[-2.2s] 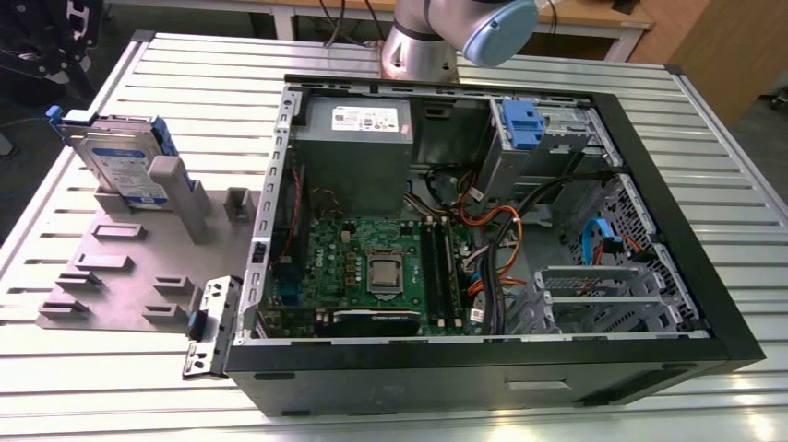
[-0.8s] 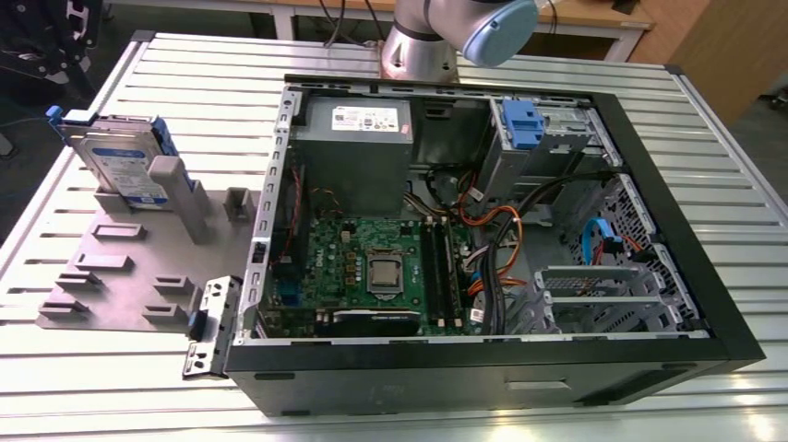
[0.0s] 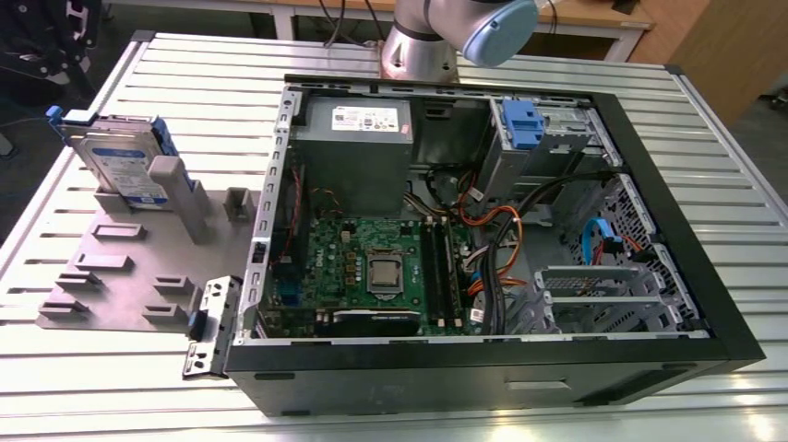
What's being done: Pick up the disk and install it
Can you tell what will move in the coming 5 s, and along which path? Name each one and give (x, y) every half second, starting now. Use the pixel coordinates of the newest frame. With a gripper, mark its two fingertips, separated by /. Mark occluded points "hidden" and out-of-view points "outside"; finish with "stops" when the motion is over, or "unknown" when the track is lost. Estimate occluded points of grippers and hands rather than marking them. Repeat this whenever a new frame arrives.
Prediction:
black robot gripper: (85, 101)/(90, 97) (87, 104)/(92, 100) (89, 107)/(94, 103) (91, 109)/(96, 106) (93, 112)/(98, 109) (98, 117)/(103, 113) (101, 119)/(106, 115) (100, 120)/(107, 114) (94, 126)/(111, 107) (91, 130)/(115, 104) (90, 134)/(117, 102)

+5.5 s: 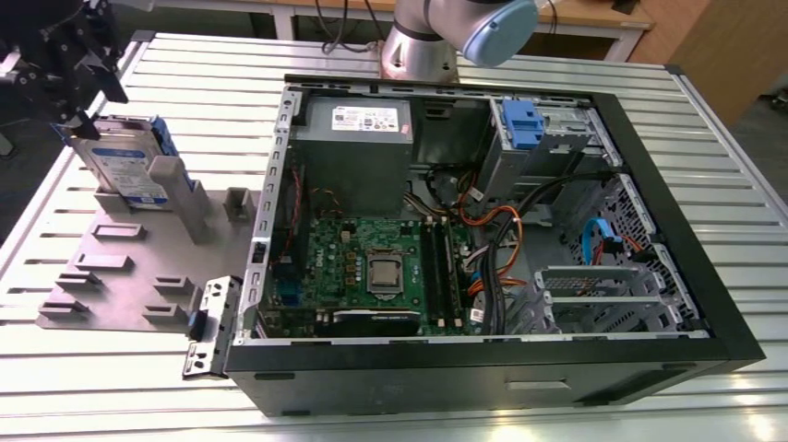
black robot gripper: (89, 138)/(119, 101) (95, 142)/(122, 107) (100, 149)/(125, 115) (104, 153)/(127, 119) (106, 155)/(128, 122) (106, 155)/(128, 122) (107, 155)/(127, 123) (107, 154)/(126, 124) (108, 152)/(125, 126) stops

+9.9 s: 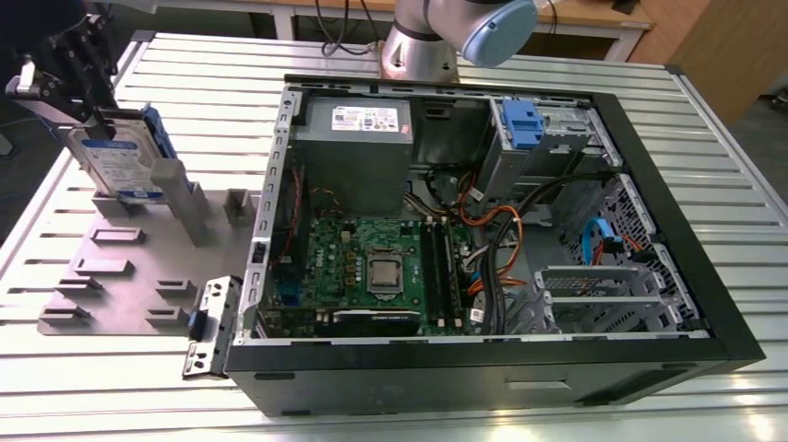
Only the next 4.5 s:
hard disk in blue caddy: (117, 152) (116, 150) (114, 148) (113, 146) (109, 138) (105, 129) (100, 120) (94, 109) (89, 97) (82, 86)
black robot gripper: (101, 139)/(112, 122) (100, 136)/(111, 119) (98, 134)/(110, 117) (97, 131)/(108, 114) (90, 121)/(101, 104) (83, 110)/(94, 93) (74, 99)/(85, 82) (66, 86)/(77, 69) (56, 72)/(67, 55) (46, 57)/(57, 40)

